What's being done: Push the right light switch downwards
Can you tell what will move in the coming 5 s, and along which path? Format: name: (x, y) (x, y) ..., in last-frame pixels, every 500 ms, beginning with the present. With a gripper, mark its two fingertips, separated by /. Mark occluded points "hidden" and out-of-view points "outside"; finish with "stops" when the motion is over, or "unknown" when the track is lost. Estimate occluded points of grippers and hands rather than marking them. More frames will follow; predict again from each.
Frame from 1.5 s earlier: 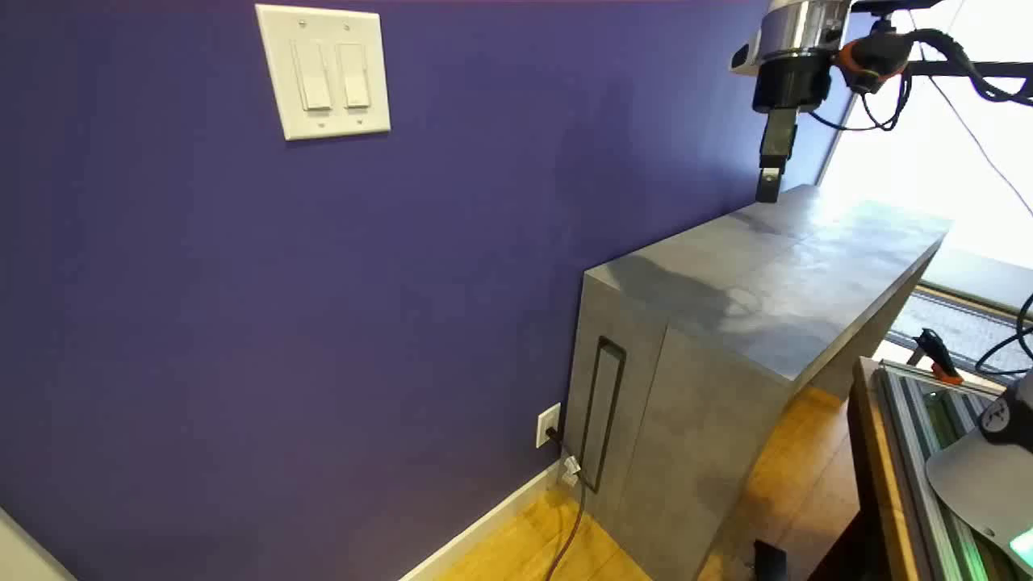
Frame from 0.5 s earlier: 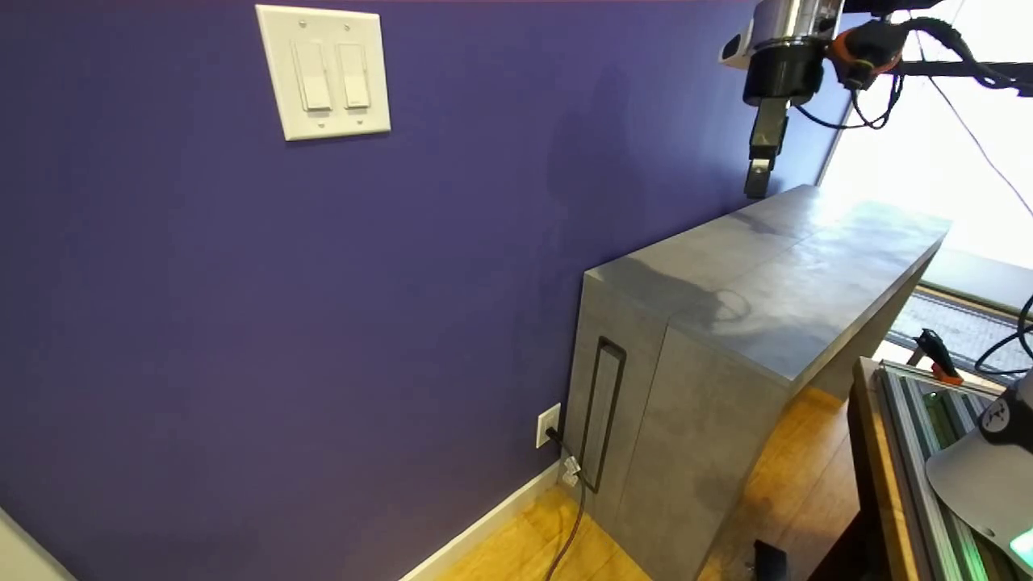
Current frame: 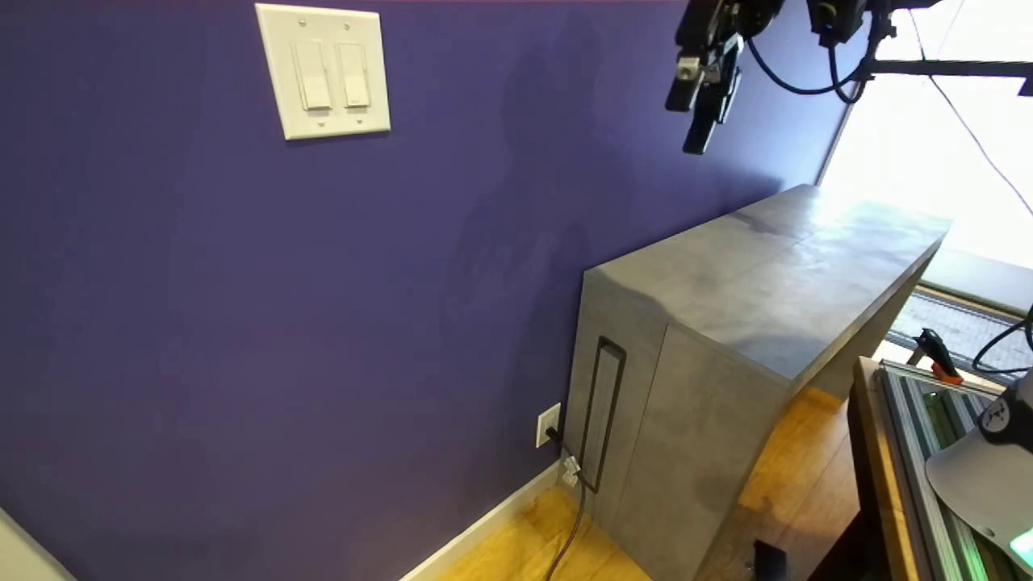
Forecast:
gripper: (693, 154)/(677, 117) (599, 125)/(556, 68) (556, 113)/(511, 49) (545, 107)/(498, 38) (464, 79)/(415, 5) (389, 45)/(371, 14) (365, 45)/(365, 44) (365, 58)/(364, 58) stops

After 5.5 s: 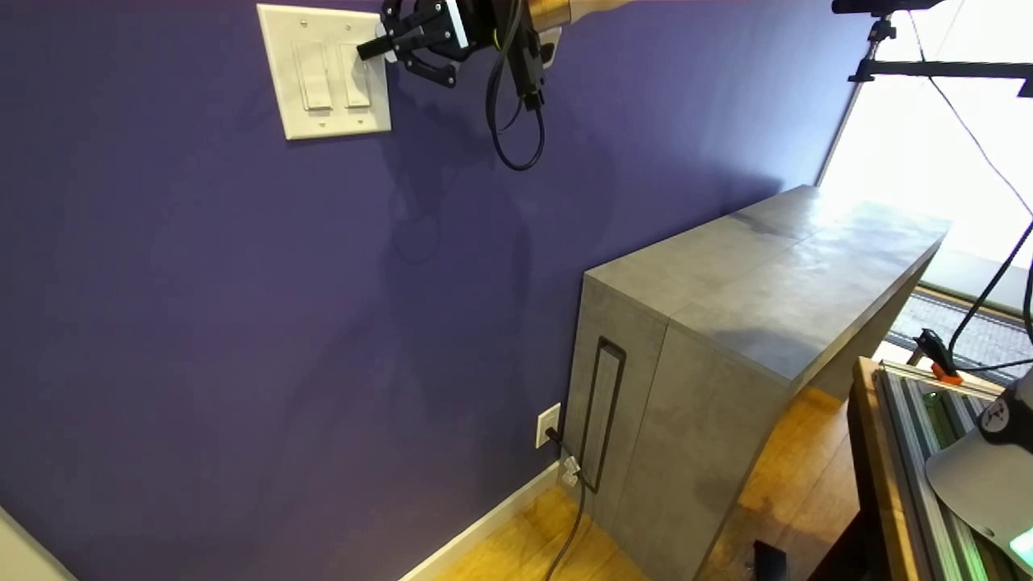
gripper: (359, 55)/(359, 54) (360, 59)/(359, 58) (361, 67)/(360, 67) (362, 79)/(362, 78) (363, 84)/(362, 84) (370, 70)/(370, 69) (417, 78)/(404, 61) (534, 96)/(486, 59) (594, 36)/(530, 6) outside outside

